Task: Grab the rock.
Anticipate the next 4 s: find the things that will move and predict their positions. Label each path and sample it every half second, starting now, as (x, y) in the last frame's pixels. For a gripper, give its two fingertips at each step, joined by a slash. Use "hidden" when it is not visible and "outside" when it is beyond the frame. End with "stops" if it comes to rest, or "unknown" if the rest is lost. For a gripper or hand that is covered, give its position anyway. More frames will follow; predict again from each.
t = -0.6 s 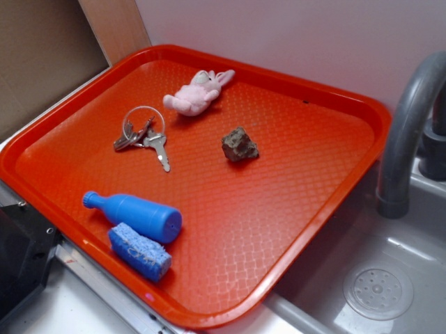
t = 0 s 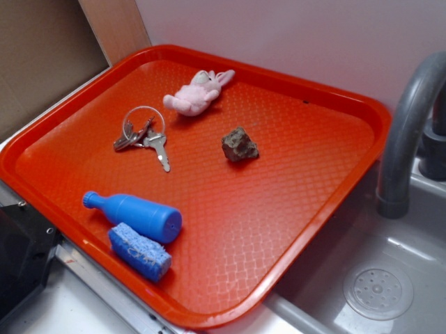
brown rock: (240, 145) (240, 145) (240, 145) (240, 145) (240, 145) (240, 145) (241, 147) (186, 92) hidden
robot's right gripper: outside/(1, 15) outside/(86, 35) (199, 31)/(168, 71) (237, 71)/(199, 107) (256, 105)/(218, 138) (268, 134)/(231, 164) (266, 138)/(241, 164) (186, 59)/(177, 86) (85, 1)/(98, 21)

